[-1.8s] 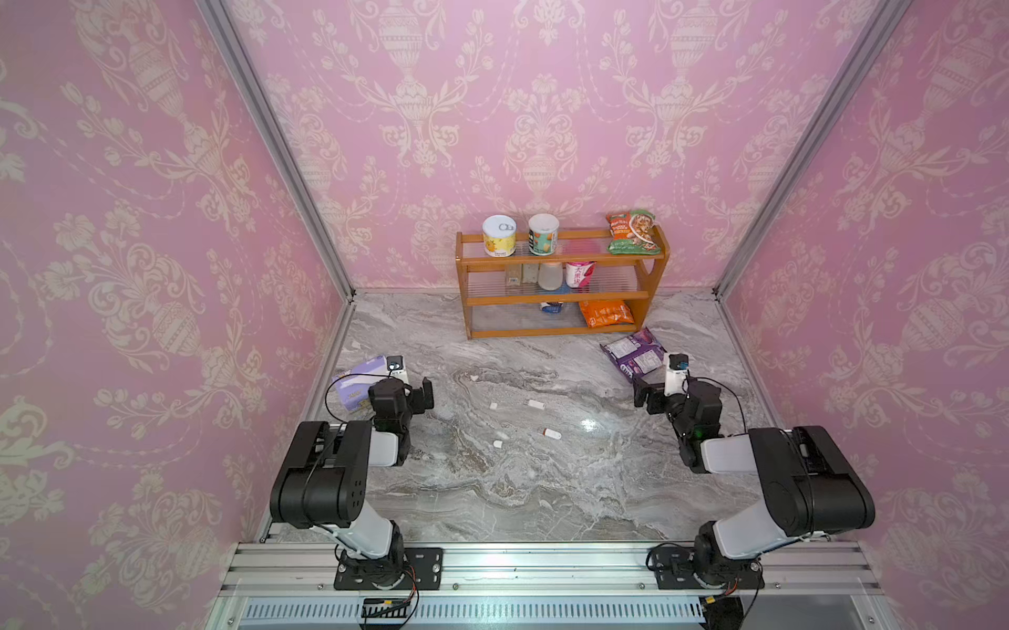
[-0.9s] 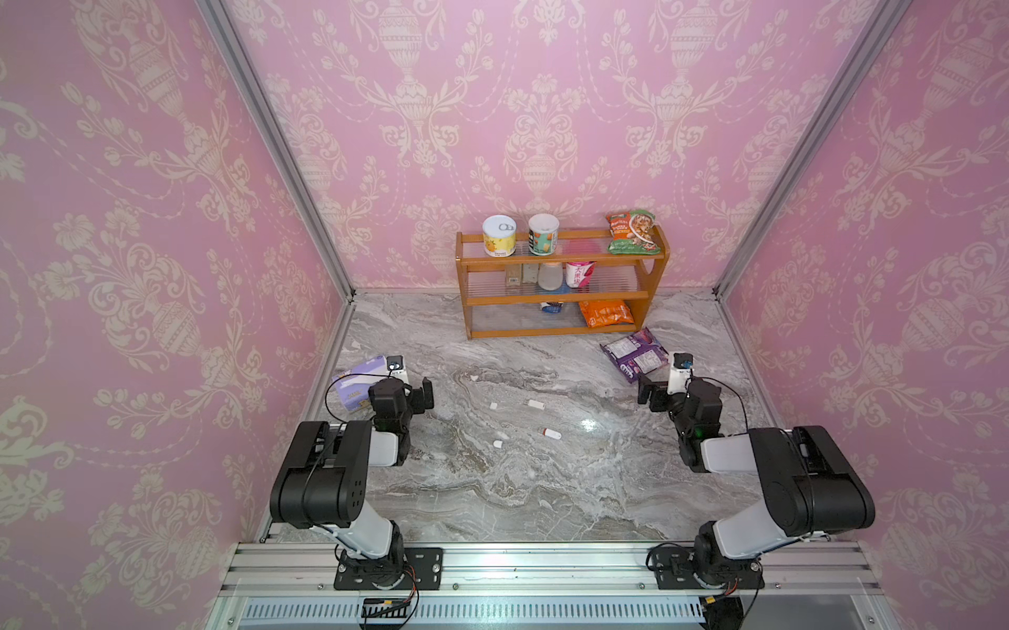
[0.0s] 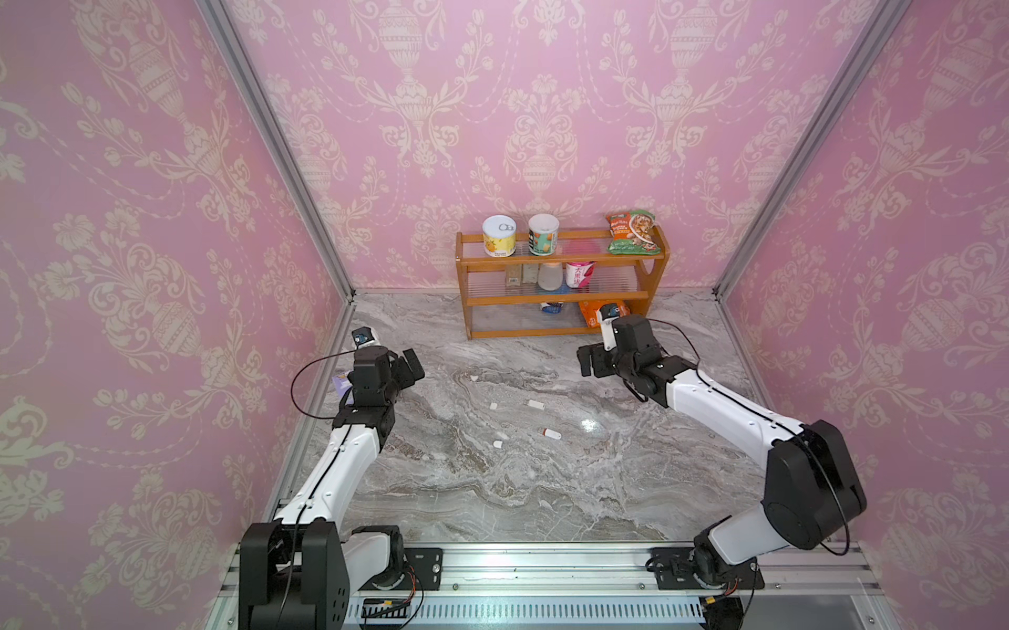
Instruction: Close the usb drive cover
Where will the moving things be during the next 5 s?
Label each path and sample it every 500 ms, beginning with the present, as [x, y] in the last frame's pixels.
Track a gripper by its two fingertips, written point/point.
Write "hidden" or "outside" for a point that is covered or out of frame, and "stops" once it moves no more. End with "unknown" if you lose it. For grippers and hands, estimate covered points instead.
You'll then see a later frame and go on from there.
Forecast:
robot's left gripper: [373, 367]/[411, 352] [372, 373]/[410, 354] [385, 376]/[419, 356] [387, 379]/[420, 358] [392, 385]/[425, 364] [398, 385]/[430, 364] [398, 385]/[430, 364] [399, 387]/[431, 366] [399, 389]/[431, 368] [398, 392]/[431, 371] [420, 387]/[444, 370]
robot's right gripper: [579, 352]/[617, 344] [513, 372]/[543, 356] [489, 375]/[518, 360] [476, 377]/[503, 363] [470, 383]/[496, 369] [483, 402]/[503, 384] [488, 411]/[500, 390] [492, 413]/[497, 399] [492, 416]/[497, 401] [494, 410]/[496, 404] [504, 414]/[506, 409]

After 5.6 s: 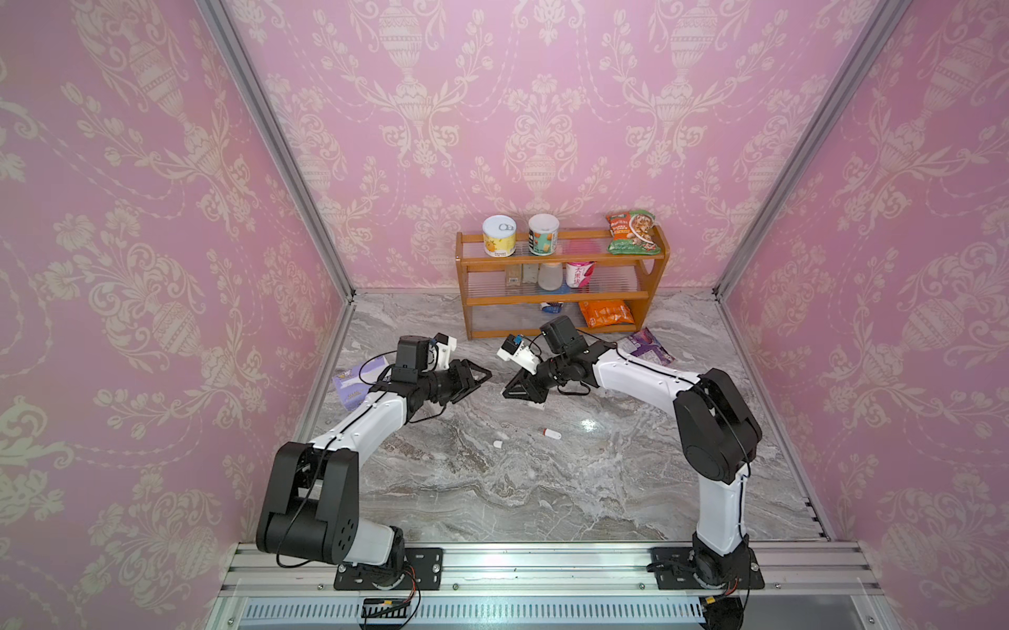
small white usb cap: [504, 395] [506, 398] [511, 398] [512, 398] [512, 400] [512, 401] [511, 403] [502, 405] [492, 407] [487, 411] [484, 414]
robot's left gripper: [479, 383]/[490, 374] [498, 384]/[506, 376] [503, 389]/[512, 381] [507, 396]/[515, 388] [512, 397]/[516, 393] [514, 397]/[515, 396] [515, 401]/[517, 399] [499, 406]/[500, 403] [489, 401]/[490, 398] [484, 413]/[484, 410] [482, 416]/[483, 413]
robot's right gripper: [504, 395]/[507, 390] [507, 398]/[509, 394] [511, 397]/[513, 392] [513, 396]/[515, 390] [513, 400]/[515, 395] [514, 400]/[516, 394] [511, 405]/[517, 388] [531, 407]/[539, 386] [530, 400]/[537, 381] [533, 408]/[539, 391] [538, 407]/[543, 392]

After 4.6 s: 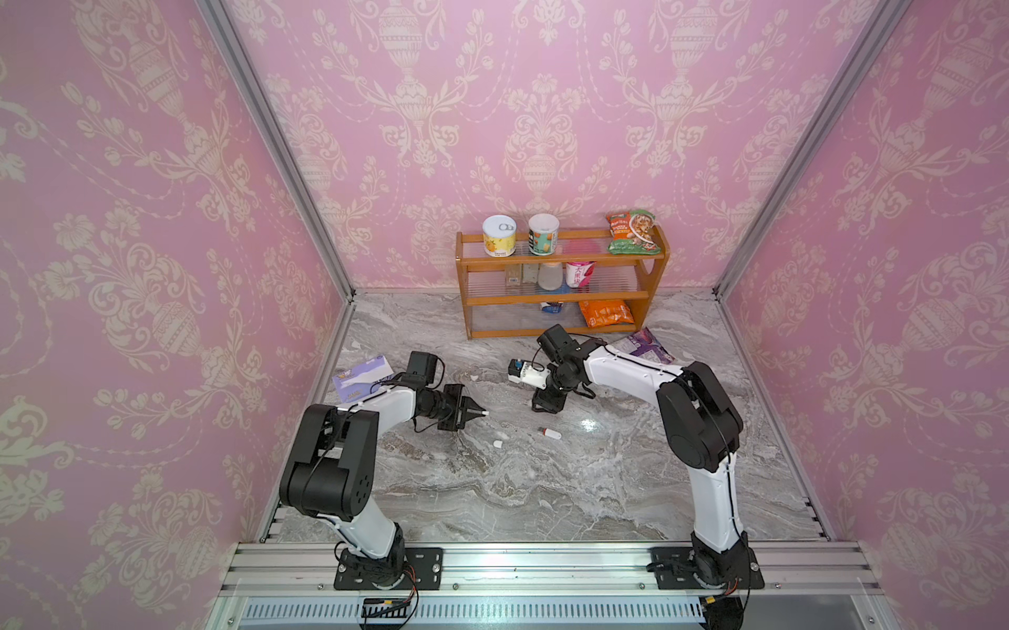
small white usb cap: [486, 413] [484, 414] [484, 414] [484, 412] [487, 393] [500, 380] [509, 380] [512, 392] stops
robot's left gripper: [483, 414]/[484, 411] [482, 416]/[483, 413] [481, 415]/[481, 412] [480, 416]/[481, 413] [478, 396]/[479, 393] [499, 378]/[500, 376] [505, 378]/[506, 376] [510, 392]/[511, 391] stops
robot's right gripper: [535, 410]/[540, 393] [538, 409]/[542, 395] [539, 411]/[542, 399] [538, 411]/[539, 406] [526, 415]/[527, 411] [520, 410]/[522, 406] [527, 409]/[528, 404] stops

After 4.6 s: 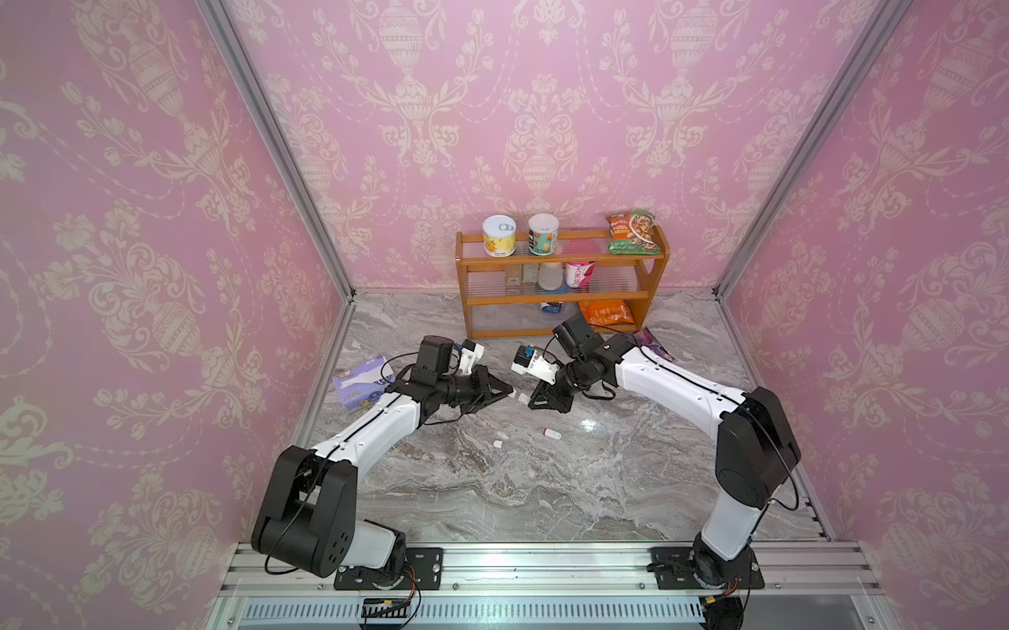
robot's left gripper: [510, 392]/[512, 390] [511, 391]/[513, 389] [512, 388]/[514, 386] [522, 395]/[524, 394] [529, 395]/[531, 394] [514, 391]/[533, 385] [461, 350]/[490, 338] [454, 367]/[485, 355] [456, 372]/[486, 360] [457, 372]/[486, 360] [463, 383]/[490, 370]
robot's right gripper: [531, 406]/[532, 401] [530, 404]/[532, 399] [526, 401]/[528, 396] [534, 407]/[536, 401] [538, 405]/[540, 400] [536, 389]/[538, 383] [537, 390]/[539, 384] [536, 386]/[537, 381] [543, 398]/[545, 394] [542, 403]/[547, 391] [547, 402]/[553, 386]

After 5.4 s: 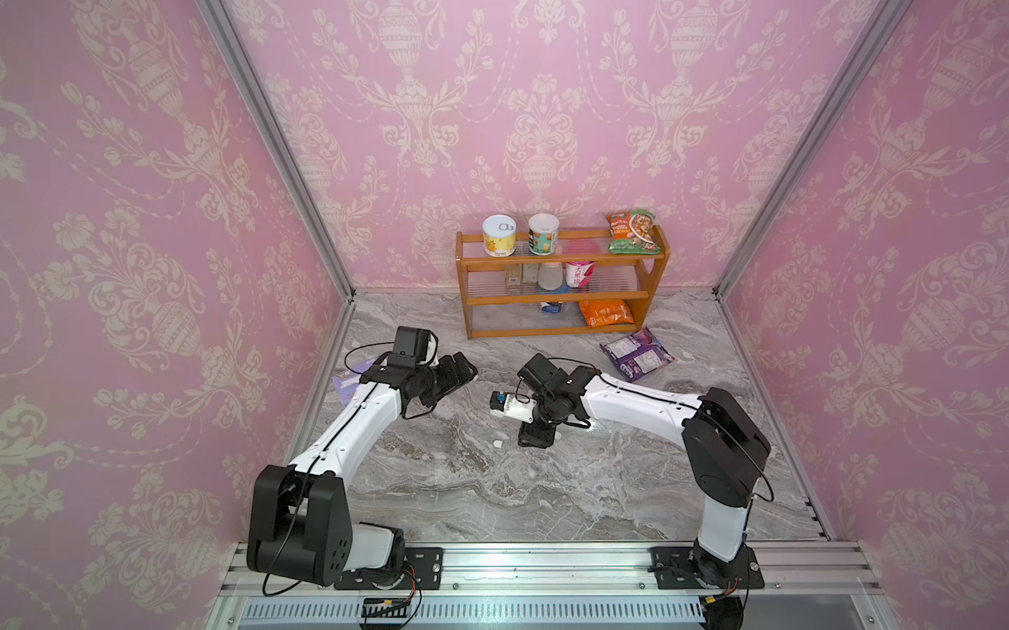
small white usb cap: [498, 444] hidden hidden hidden hidden hidden hidden [514, 405] [521, 407] [526, 409] [532, 409]
robot's left gripper: [449, 389]/[475, 371] [420, 383]/[438, 358] [419, 382]/[437, 356] [419, 382]/[437, 356] [418, 383]/[436, 357] [419, 385]/[437, 359] [429, 388]/[444, 363] [484, 393]/[496, 375] [512, 400]/[521, 387] [525, 407]/[533, 398] [529, 409]/[533, 405]
robot's right gripper: [521, 444]/[525, 425] [496, 446]/[500, 428] [495, 452]/[498, 435] [497, 456]/[500, 441] [497, 452]/[499, 439] [499, 449]/[500, 442] [515, 434]/[517, 428] [516, 408]/[518, 402] [523, 406]/[525, 400] [527, 409]/[529, 403] [533, 412]/[534, 405]

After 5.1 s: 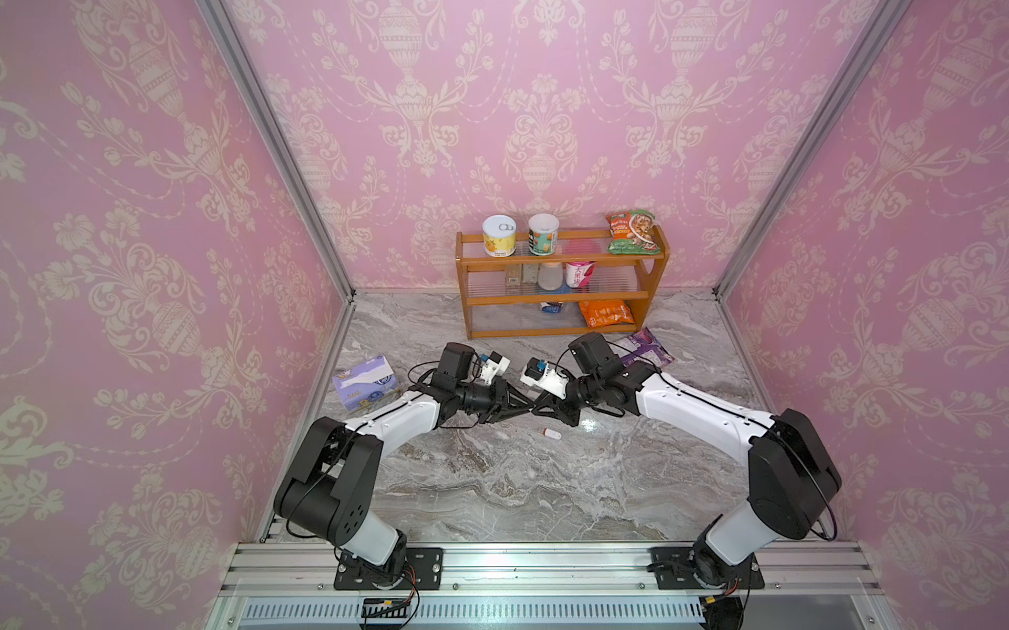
small white usb cap: [533, 409] [533, 408] [527, 408] [511, 401] [502, 398] [496, 396] [488, 396] [503, 390] [533, 396] [541, 407] [541, 407]
white usb drive: [552, 433] [552, 433] [552, 433] [552, 433] hidden hidden [549, 432] [551, 422] stops
robot's left gripper: [530, 409]/[533, 405] [532, 408]/[534, 407] [524, 407]/[526, 405] [504, 402]/[505, 399] [500, 396]/[501, 394] [492, 399]/[492, 397] [483, 399]/[483, 396] [499, 379]/[500, 377] [529, 402]/[530, 401] [539, 403]/[540, 402] [539, 405]/[540, 404]
robot's right gripper: [533, 411]/[535, 405] [533, 411]/[535, 405] [540, 418]/[546, 400] [547, 430]/[554, 412] [549, 433]/[555, 418] [552, 443]/[557, 429] [552, 435]/[553, 431] [548, 420]/[550, 415] [560, 412]/[562, 406] [562, 424]/[564, 417] [556, 420]/[558, 413]

